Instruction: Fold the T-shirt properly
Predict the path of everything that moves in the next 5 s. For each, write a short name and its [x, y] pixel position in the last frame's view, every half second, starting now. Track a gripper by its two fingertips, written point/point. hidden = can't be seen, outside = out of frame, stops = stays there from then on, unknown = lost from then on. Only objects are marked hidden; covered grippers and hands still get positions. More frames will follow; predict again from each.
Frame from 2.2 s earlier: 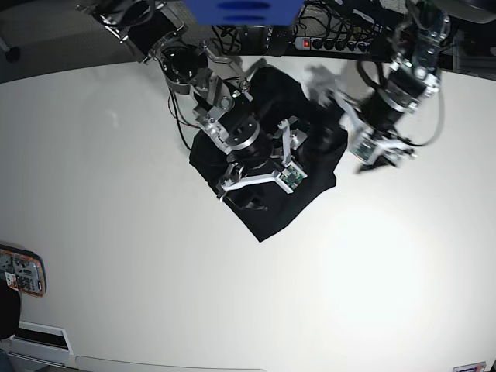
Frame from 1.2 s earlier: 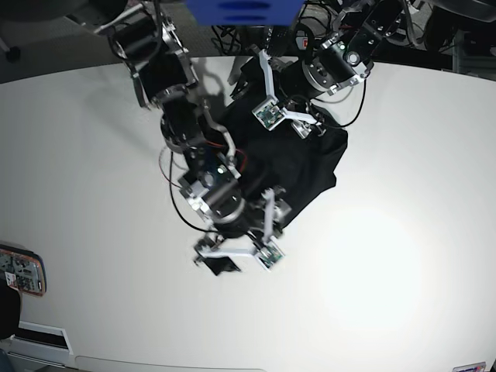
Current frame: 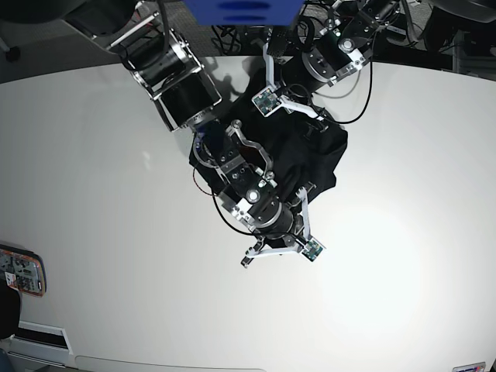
black T-shirt: [269, 153] [269, 153] [269, 153] [270, 153] [266, 157] [266, 157] [266, 157] [269, 162] [273, 168] [272, 170] [273, 163]
robot's left gripper: [250, 118]/[249, 118] [265, 136]/[265, 136] [288, 153]/[288, 153] [317, 149]/[317, 149] [346, 170]/[345, 170] [334, 171]/[334, 171] [279, 117]/[279, 117] [298, 131]/[298, 131] [322, 166]/[322, 166] [349, 182]/[349, 182] [343, 211]/[343, 211]
robot's right gripper: [277, 240]/[277, 240] [287, 238]/[286, 238] [260, 239]/[260, 239] [251, 240]/[251, 240] [210, 247]/[210, 247] [201, 243]/[201, 243] [235, 250]/[235, 250] [244, 238]/[244, 238] [239, 224]/[239, 224] [210, 207]/[210, 207] [212, 172]/[212, 172]

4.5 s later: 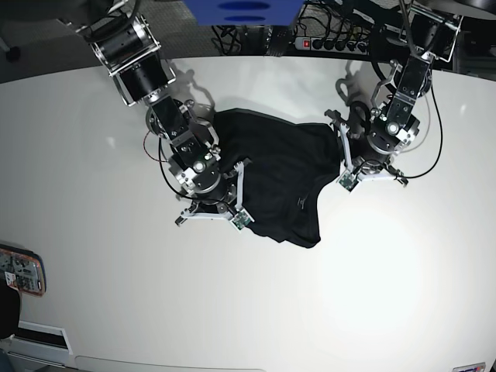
black T-shirt: [272, 170] [273, 163] [274, 160] [274, 162] [271, 170] [262, 175] [259, 169] stops
robot's left gripper: [349, 182]/[349, 182] [343, 211]/[343, 211] [321, 178]/[321, 177] [329, 155]/[328, 155] [321, 192]/[320, 192] [306, 215]/[306, 215] [296, 221]/[296, 221] [303, 209]/[303, 209] [337, 197]/[337, 197] [339, 173]/[339, 173] [330, 120]/[330, 120]
robot's right gripper: [210, 207]/[210, 207] [212, 172]/[212, 172] [204, 206]/[204, 206] [201, 202]/[201, 202] [193, 169]/[193, 170] [205, 149]/[205, 149] [233, 116]/[233, 116] [197, 136]/[197, 136] [145, 200]/[145, 200] [100, 176]/[100, 176] [78, 142]/[78, 142]

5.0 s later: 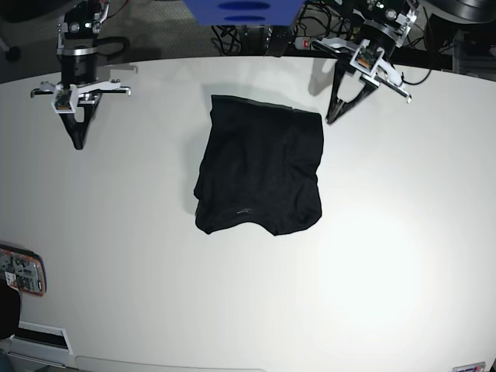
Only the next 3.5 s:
robot's left gripper: [330, 120]/[330, 120] [342, 94]/[341, 94] [323, 43]/[323, 43] [339, 2]/[339, 2] [321, 5]/[321, 5] outside [359, 16]/[359, 16] [363, 25]/[363, 25]
robot's right gripper: [78, 142]/[78, 142] [54, 94]/[54, 94] [64, 57]/[64, 57] outside outside outside outside outside

